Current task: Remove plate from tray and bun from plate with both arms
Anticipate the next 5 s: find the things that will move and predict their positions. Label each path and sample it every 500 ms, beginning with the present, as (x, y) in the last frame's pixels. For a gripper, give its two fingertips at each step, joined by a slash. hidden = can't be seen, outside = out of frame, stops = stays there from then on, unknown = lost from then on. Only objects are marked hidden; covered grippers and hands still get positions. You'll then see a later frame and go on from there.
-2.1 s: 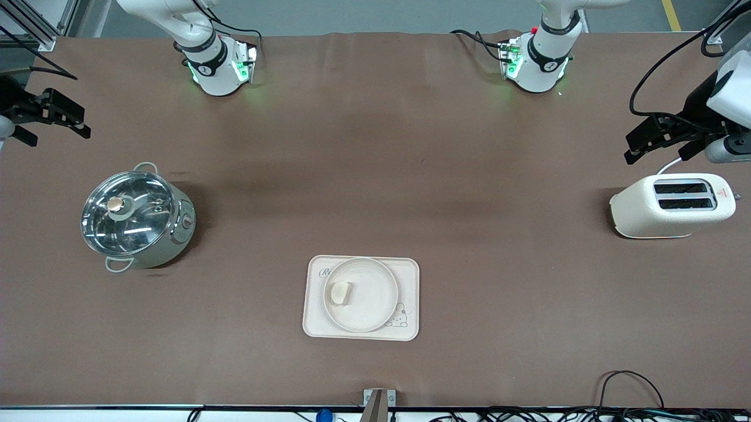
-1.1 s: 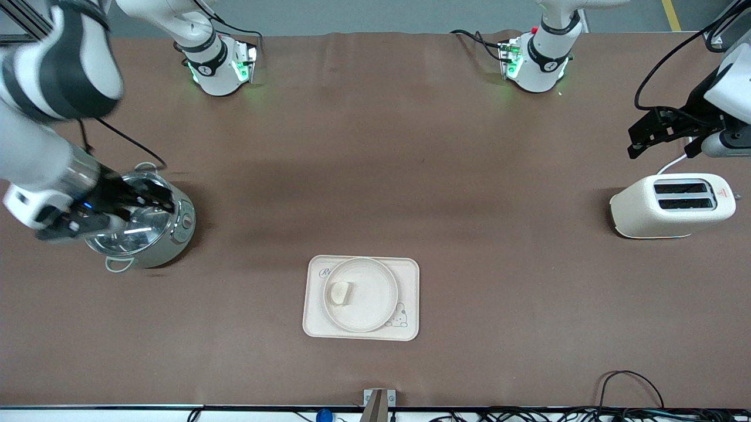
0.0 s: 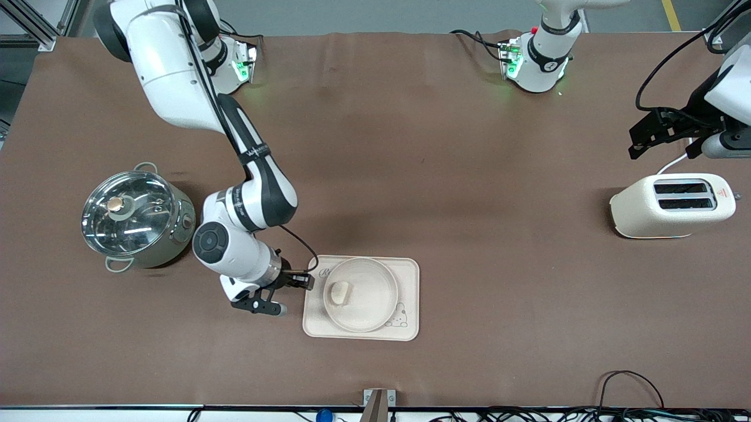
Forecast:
round cream plate: (360, 294) (360, 294) (360, 294) (360, 292) (360, 287) (360, 283) (360, 266) (359, 236) (360, 219) stops
small pale bun: (340, 293) (340, 293) (340, 293) (340, 291) (339, 287) (338, 282) (338, 267) (339, 239) (340, 224) stops
robot's left gripper: (633, 156)/(685, 155) (633, 156)/(686, 155) (634, 156)/(686, 155) (634, 156)/(687, 155) (634, 156)/(687, 155) (635, 156)/(687, 155) (635, 156)/(688, 155) (635, 156)/(687, 155) (632, 152)/(684, 151) (632, 151)/(684, 150) (611, 143)/(659, 144)
robot's right gripper: (289, 283)/(309, 287) (305, 287)/(320, 291) (315, 286)/(327, 290) (324, 285)/(330, 286) (331, 286)/(332, 286) (327, 289)/(329, 289) (312, 253)/(313, 253) (315, 225)/(316, 225) (326, 216)/(328, 216) (327, 218)/(328, 218) (321, 222)/(339, 220)

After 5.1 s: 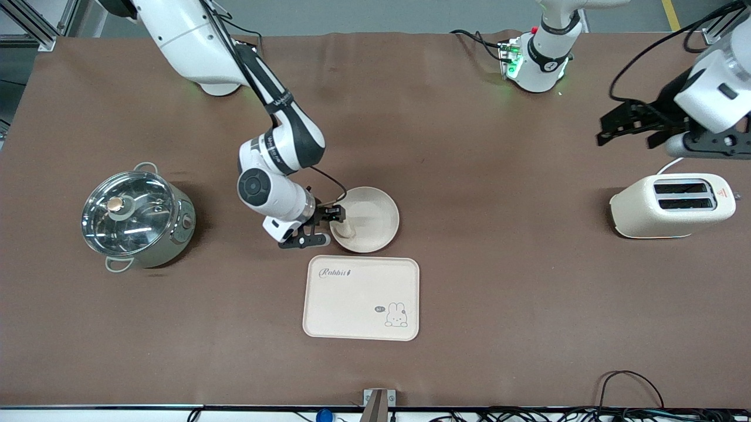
small pale bun: (345, 226) (345, 226) (345, 226) (345, 226) (345, 226) (345, 226) (345, 226) hidden (526, 265) (537, 270) (540, 271)
robot's left gripper: (601, 142)/(648, 145) (464, 204)/(501, 197) (369, 232)/(400, 223) (340, 228)/(367, 219) (336, 230)/(360, 222) (341, 230)/(349, 227) (350, 231)/(351, 230) (447, 250)/(448, 250) (528, 265)/(531, 266) (523, 271)/(544, 275) (558, 273)/(598, 279)
robot's right gripper: (319, 222)/(339, 219) (239, 239)/(275, 236) (132, 221)/(176, 217) (70, 160)/(117, 155) (52, 142)/(100, 137) stops

